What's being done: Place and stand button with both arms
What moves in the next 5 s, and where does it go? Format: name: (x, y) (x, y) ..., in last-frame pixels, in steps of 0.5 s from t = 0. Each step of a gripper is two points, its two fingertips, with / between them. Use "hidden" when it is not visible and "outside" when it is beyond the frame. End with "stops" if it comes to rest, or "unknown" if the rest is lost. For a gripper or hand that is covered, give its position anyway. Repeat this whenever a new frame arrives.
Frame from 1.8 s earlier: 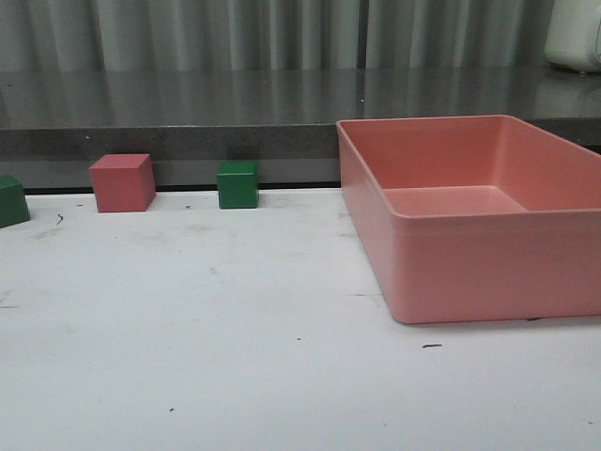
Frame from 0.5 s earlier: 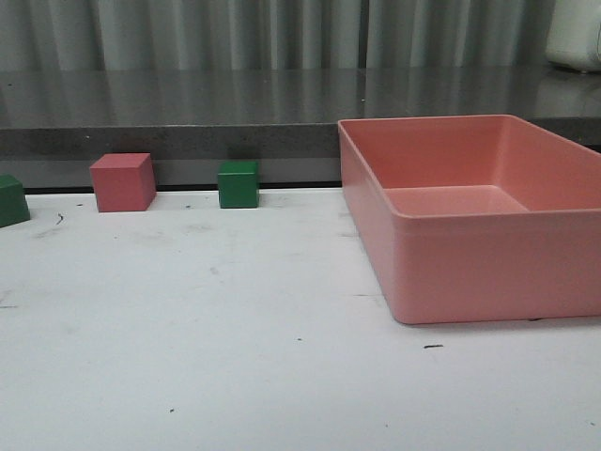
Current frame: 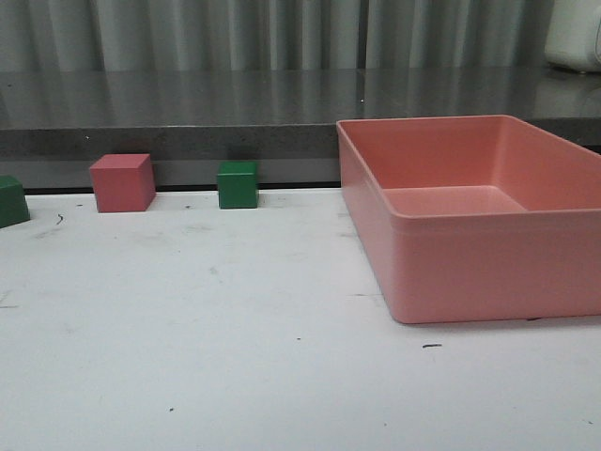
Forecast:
yellow-capped push button: hidden hidden hidden hidden hidden hidden hidden (496, 197) (455, 142) (328, 170) (200, 244)
robot's right gripper: outside outside outside outside (485, 157)/(561, 151) (453, 213)/(520, 208) (442, 258)/(497, 255) (454, 242)/(490, 241) (448, 118)/(488, 120) (233, 162)/(277, 164) (178, 252)/(221, 249)

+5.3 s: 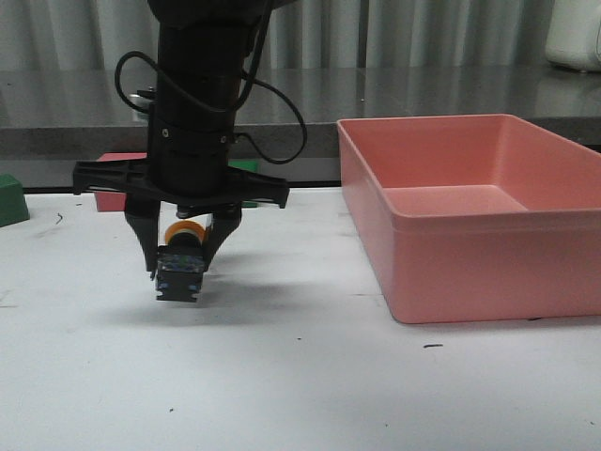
yellow-capped push button: (182, 261) (167, 283) stops
robot's left gripper: outside outside outside outside outside outside outside outside (66, 151)/(125, 160) (123, 216)/(183, 219) (125, 252)/(182, 251)
robot's right gripper: (157, 268)/(199, 269) (140, 289)/(182, 292) (127, 290)/(193, 294) (136, 124)/(204, 118) outside outside outside stops

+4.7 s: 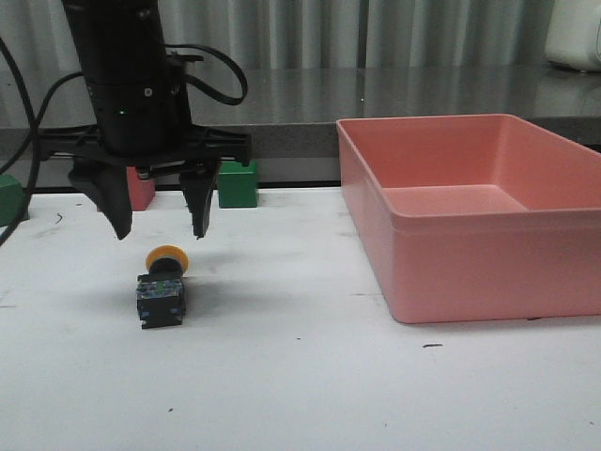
yellow-capped push button: (163, 287) (163, 287) (163, 287) (152, 290) (111, 242) (71, 194) (30, 147) (55, 250) (65, 259) (71, 262) (79, 262)
robot's left gripper: (133, 233)/(191, 234) (137, 265)/(192, 261) (138, 289)/(192, 286) (140, 291)/(178, 290) (109, 171)/(146, 171) (42, 115)/(81, 115) (16, 115)/(54, 113) (48, 229)/(82, 228) (58, 236)/(91, 235) (66, 240)/(101, 240) (48, 238)/(104, 238)

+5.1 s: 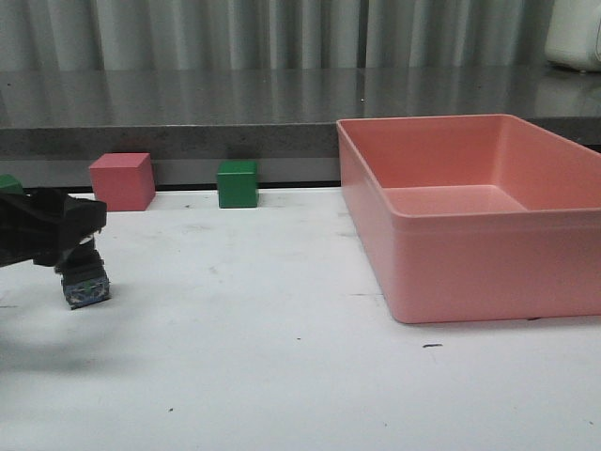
robot's left gripper: (43, 225)/(100, 226) outside/(61, 109) outside outside outside outside outside outside outside outside outside

